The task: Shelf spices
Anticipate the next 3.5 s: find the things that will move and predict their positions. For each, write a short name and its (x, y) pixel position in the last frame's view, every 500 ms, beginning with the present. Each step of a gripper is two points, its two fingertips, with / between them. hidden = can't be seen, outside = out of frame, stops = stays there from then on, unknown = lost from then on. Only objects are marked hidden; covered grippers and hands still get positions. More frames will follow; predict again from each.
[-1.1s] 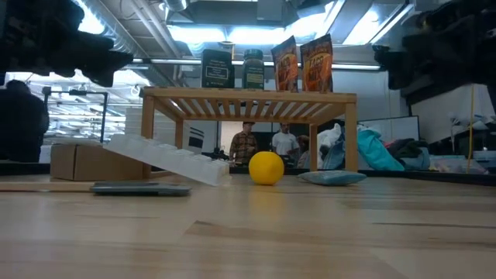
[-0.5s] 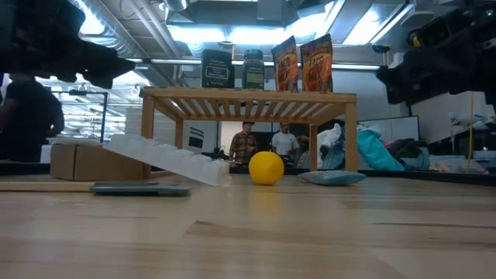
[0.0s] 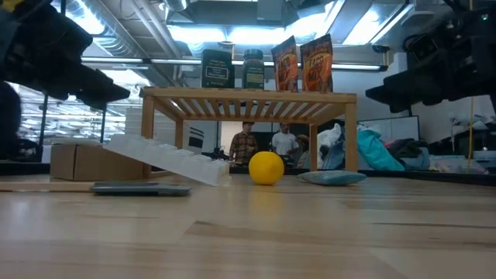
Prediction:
robot's right gripper: (380, 78)/(363, 90) (380, 79)/(363, 91) (391, 74)/(372, 87) (400, 59)/(380, 72) (405, 46)/(384, 60) stops

